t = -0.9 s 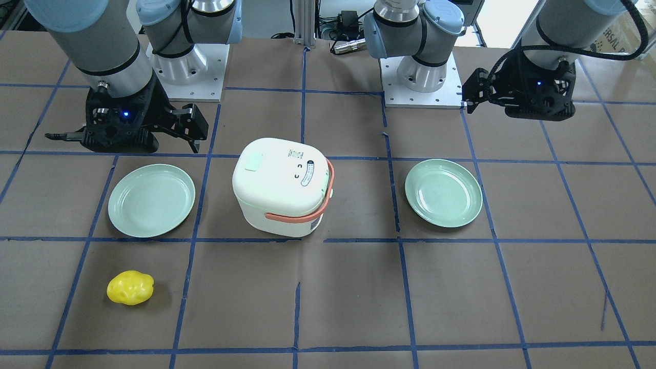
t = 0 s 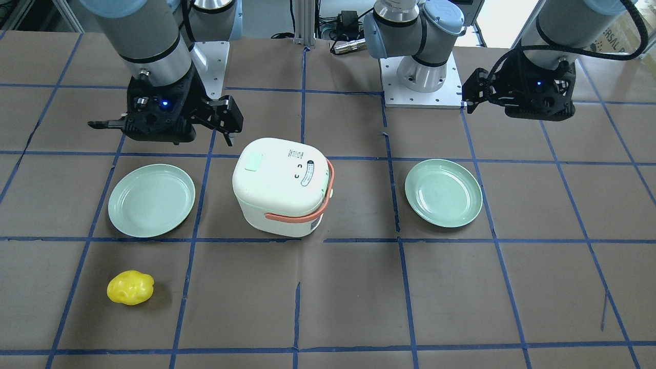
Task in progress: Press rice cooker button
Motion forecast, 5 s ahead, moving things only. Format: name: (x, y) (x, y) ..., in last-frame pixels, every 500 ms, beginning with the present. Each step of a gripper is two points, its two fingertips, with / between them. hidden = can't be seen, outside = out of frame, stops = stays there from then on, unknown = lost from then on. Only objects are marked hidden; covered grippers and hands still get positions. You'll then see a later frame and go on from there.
robot's right gripper: (226, 144)/(177, 142) (251, 159)/(207, 157) (258, 155)/(240, 154) (254, 155)/(253, 155) (254, 156)/(254, 156) (254, 155)/(254, 155) (254, 156)/(254, 156) (254, 156)/(254, 156) (254, 156)/(254, 156) (254, 156)/(253, 156) (257, 162)/(226, 160)

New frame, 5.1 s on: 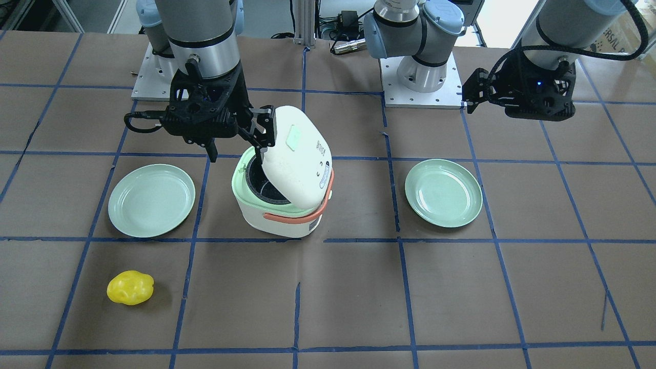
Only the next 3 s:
robot's right gripper: (256, 162)/(218, 160) (220, 166)/(166, 165) (215, 160)/(162, 160) (211, 157)/(158, 158) stops

